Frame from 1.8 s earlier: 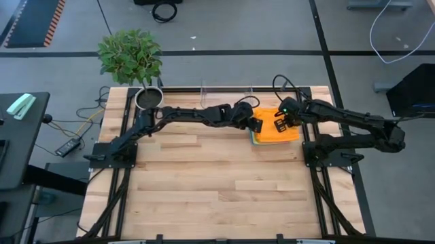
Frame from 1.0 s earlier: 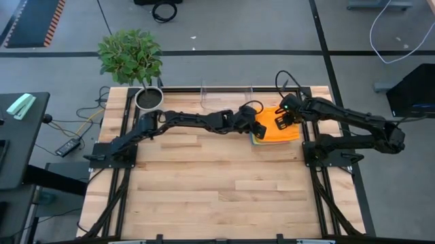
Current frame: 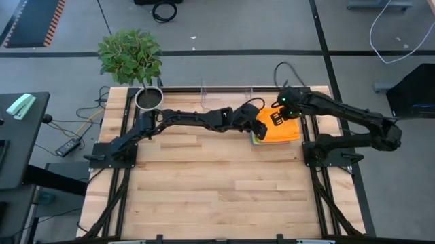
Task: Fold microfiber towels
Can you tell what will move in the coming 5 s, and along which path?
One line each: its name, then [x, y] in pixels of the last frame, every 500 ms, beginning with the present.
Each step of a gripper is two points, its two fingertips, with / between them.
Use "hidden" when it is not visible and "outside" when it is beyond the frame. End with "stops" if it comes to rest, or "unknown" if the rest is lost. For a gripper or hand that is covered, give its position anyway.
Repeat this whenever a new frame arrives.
orange microfiber towel: [277, 124] [262, 138] [247, 152] [236, 162] stops
stack of multicolored folded towels: [273, 127] [258, 141] [244, 154] [234, 163] stops
robot's left gripper: [264, 124]/[265, 125] [239, 118]/[239, 118] [197, 134]/[197, 134] [190, 145]/[190, 146] [218, 152]/[218, 152] [225, 150]/[225, 150] [215, 143]/[215, 143] [201, 163]/[206, 163] [208, 168]/[216, 168] [212, 169]/[222, 169] [205, 168]/[216, 171]
robot's right gripper: [281, 114]/[281, 114] [273, 128]/[273, 128] [256, 148]/[256, 148] [236, 154]/[236, 154] [247, 147]/[247, 147] [255, 146]/[255, 146] [262, 144]/[262, 144] [261, 158]/[268, 156] [256, 158]/[263, 158] stops

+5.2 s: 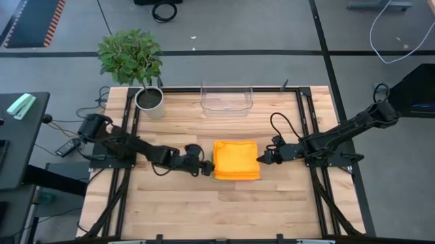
robot's left gripper: [206, 165]/[216, 168] [200, 160]/[210, 164] [209, 157]/[219, 159] [206, 163]/[217, 164] [210, 167]/[222, 169] [210, 168]/[221, 169] [210, 168]/[221, 169] [209, 168]/[221, 170] [210, 168]/[221, 170] [209, 169]/[221, 171] [216, 170]/[224, 171]
robot's right gripper: [257, 160]/[264, 159] [257, 160]/[264, 159] [257, 160]/[264, 159] [257, 159]/[264, 159] [256, 159]/[263, 159] [258, 153]/[264, 154] [254, 161]/[263, 160] [254, 156]/[262, 155] [255, 161]/[262, 160] [249, 163]/[257, 163] [247, 163]/[255, 162]

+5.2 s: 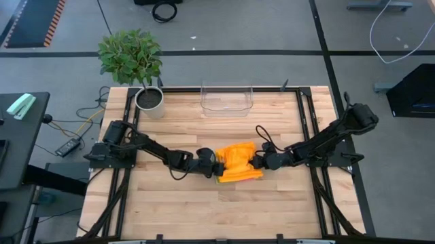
orange microfiber towel: [238, 162] [234, 151] [228, 116] [224, 92] [226, 91] [227, 91] [227, 92] stops
stack of multicolored folded towels: [237, 165] [234, 153] [228, 119] [225, 95] [225, 95] [226, 95] stops
robot's left gripper: [217, 169]/[222, 170] [220, 160]/[222, 160] [218, 124]/[220, 124] [210, 92]/[212, 91] [213, 94]/[215, 93] [208, 90]/[216, 90] [208, 89]/[217, 88] [208, 88]/[217, 87] [208, 88]/[217, 88] [207, 89]/[216, 89] [206, 95]/[215, 96]
robot's right gripper: [248, 163]/[254, 162] [244, 154]/[245, 154] [238, 119]/[239, 119] [232, 93]/[233, 93] [235, 95]/[237, 94] [240, 94]/[241, 94] [239, 94]/[243, 94] [241, 89]/[250, 87] [241, 90]/[242, 90] [246, 95]/[246, 95] [243, 100]/[243, 100]

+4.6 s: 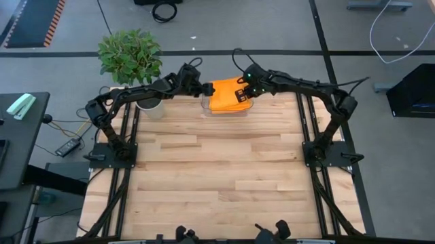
robot's left gripper: [207, 90]/[215, 90] [207, 96]/[216, 98] [208, 97]/[217, 99] [206, 97]/[214, 100] [199, 89]/[206, 94] [197, 91]/[204, 98] [193, 92]/[200, 100] [191, 93]/[198, 101] [177, 104]/[181, 114] [162, 117]/[163, 127] [167, 130]/[168, 134]
robot's right gripper: [244, 94]/[245, 94] [244, 103]/[244, 103] [240, 97]/[240, 97] [245, 89]/[245, 89] [250, 90]/[250, 90] [246, 103]/[246, 103] [251, 101]/[251, 101] [254, 106]/[254, 106] [252, 110]/[252, 109] [250, 131]/[250, 131] [252, 141]/[252, 141]

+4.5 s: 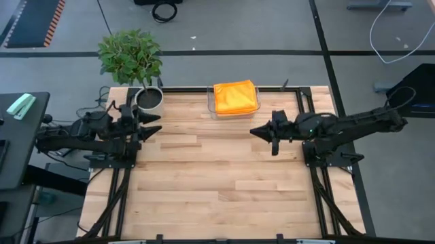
robot's left gripper: [162, 117]/[163, 127] [167, 130]/[168, 134] [170, 138]/[170, 138] [174, 141]/[174, 142] stops
robot's right gripper: [250, 131]/[250, 131] [252, 141]/[252, 141] [261, 139]/[261, 139] [261, 151]/[261, 151] stops

